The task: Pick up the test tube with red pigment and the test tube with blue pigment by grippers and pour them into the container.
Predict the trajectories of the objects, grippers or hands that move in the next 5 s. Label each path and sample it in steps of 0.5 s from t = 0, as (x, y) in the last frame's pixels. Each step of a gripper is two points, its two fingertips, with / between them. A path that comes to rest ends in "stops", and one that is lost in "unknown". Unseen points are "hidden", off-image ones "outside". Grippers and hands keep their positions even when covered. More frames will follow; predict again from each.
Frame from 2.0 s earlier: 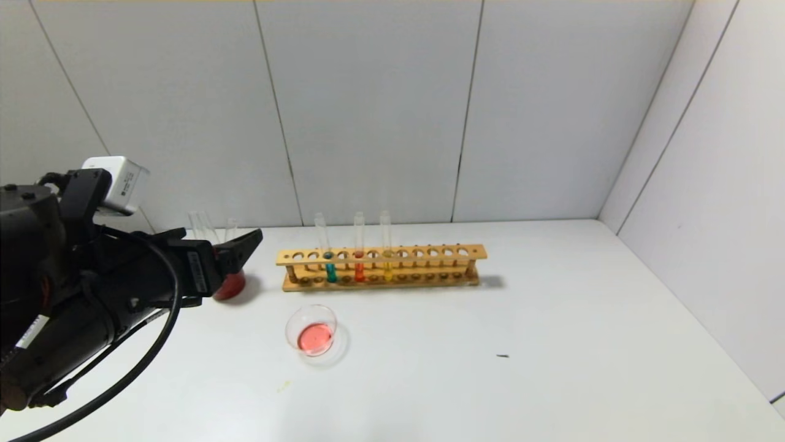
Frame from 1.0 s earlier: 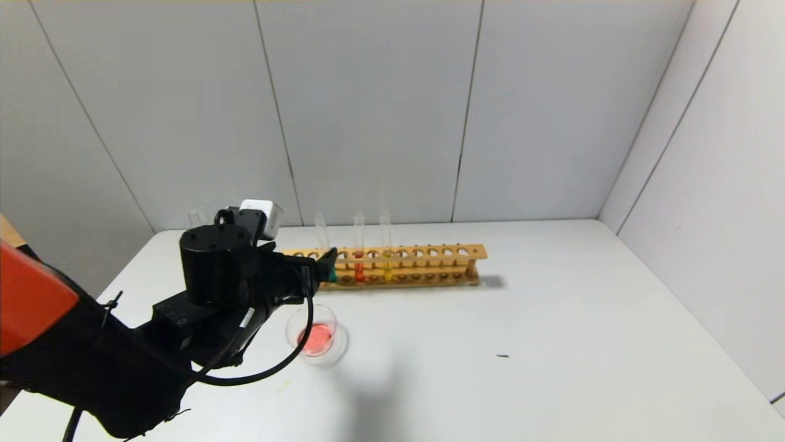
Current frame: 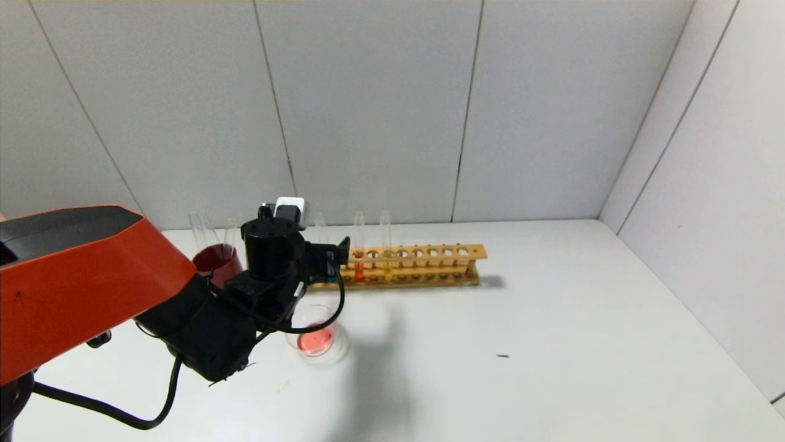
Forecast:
test tube with blue pigment: (326, 248) (326, 248) (326, 248) (326, 248) (326, 248) (326, 248) (326, 248) (326, 247) (325, 239) (323, 229) (322, 218)
robot's left gripper: (298, 240)/(348, 242) (297, 233)/(346, 234) (300, 235)/(348, 236) (301, 233)/(349, 234) (301, 231)/(349, 232) (306, 229)/(345, 230) (321, 231)/(328, 231) (320, 232)/(327, 232) (320, 225)/(328, 225) (323, 213)/(330, 214) (321, 204)/(329, 205)

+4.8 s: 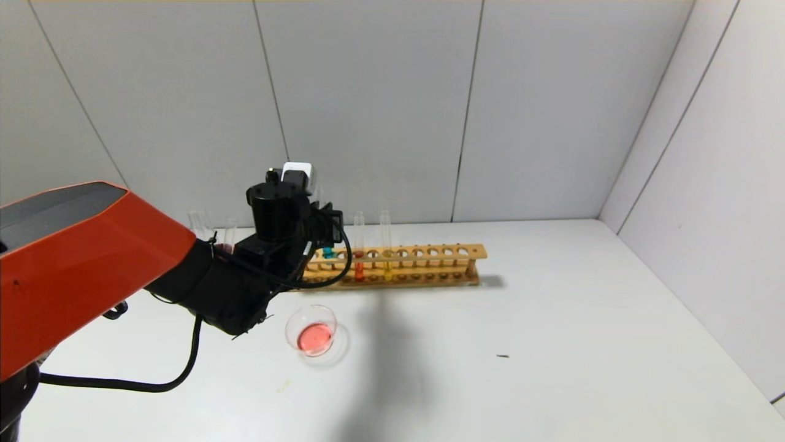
test tube with blue pigment: (323, 222) (320, 212) (316, 195) (284, 208) (236, 238) (210, 261) (201, 285) (206, 299) (214, 311) (222, 322) (232, 327)
robot's left gripper: (322, 208)/(330, 208) (320, 194)/(327, 194) (315, 175)/(323, 175) (291, 180)/(300, 182) (243, 207)/(253, 210) (217, 234)/(227, 238) (224, 258)/(233, 264) (233, 277)/(240, 284) (242, 311)/(247, 320) (253, 311)/(257, 320) (268, 315)/(270, 325)

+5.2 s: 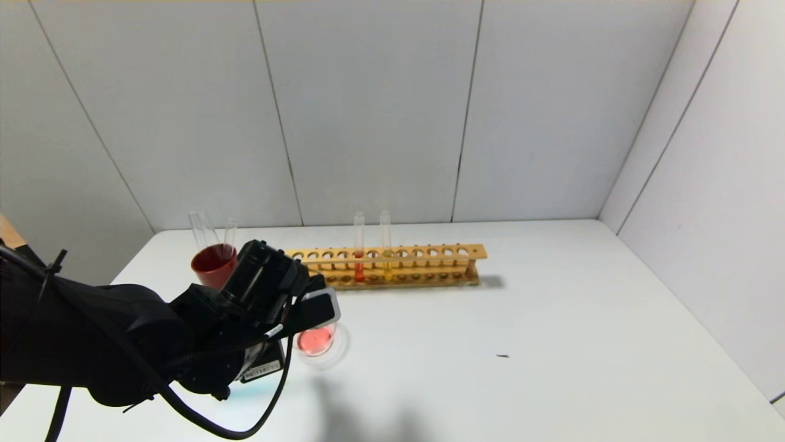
test tube with blue pigment: (237, 329) (241, 329) (242, 330) (244, 329) (244, 324) (243, 320) (242, 313) (241, 306) (240, 300) (244, 305) (248, 310)
robot's left gripper: (271, 317)/(273, 326) (273, 318)/(275, 327) (271, 322)/(272, 331) (274, 319)/(275, 328) (268, 317)/(268, 326) (270, 312)/(270, 321) (266, 306)/(265, 315) (264, 304)/(263, 313) (270, 297)/(269, 306) (276, 305)/(274, 314) (281, 312)/(278, 321)

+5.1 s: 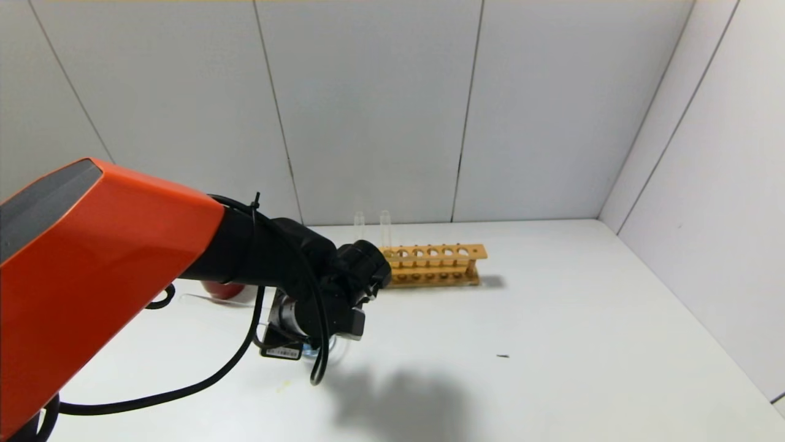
test tube with blue pigment: (249, 311) (250, 313) (248, 314) (235, 312) (221, 289) (212, 257) (205, 236) (199, 216) (202, 209) (202, 218) (205, 226)
robot's left gripper: (281, 313)/(279, 322) (280, 318)/(278, 328) (281, 316)/(278, 326) (280, 299)/(281, 309) (256, 263)/(262, 271) (229, 224)/(238, 229) (189, 200)/(198, 203) (189, 182)/(199, 184) (202, 184)/(211, 184) (202, 195)/(210, 195) (202, 205)/(210, 205)

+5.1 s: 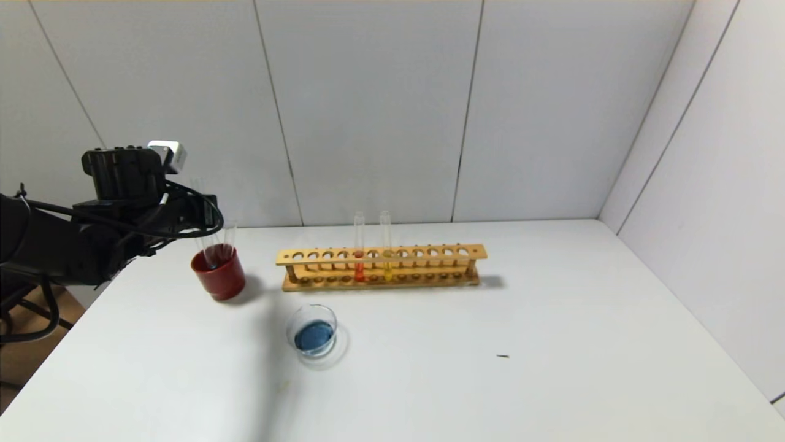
test tube with blue pigment: (205, 227) (206, 237) (209, 248) stops
robot's left gripper: (202, 203)/(210, 203) (204, 215)/(212, 215) (199, 216)/(215, 216) (181, 217)/(231, 217) (170, 207)/(227, 208) (136, 205)/(202, 208) (66, 232)/(151, 236) outside/(64, 285) outside/(6, 368) outside outside

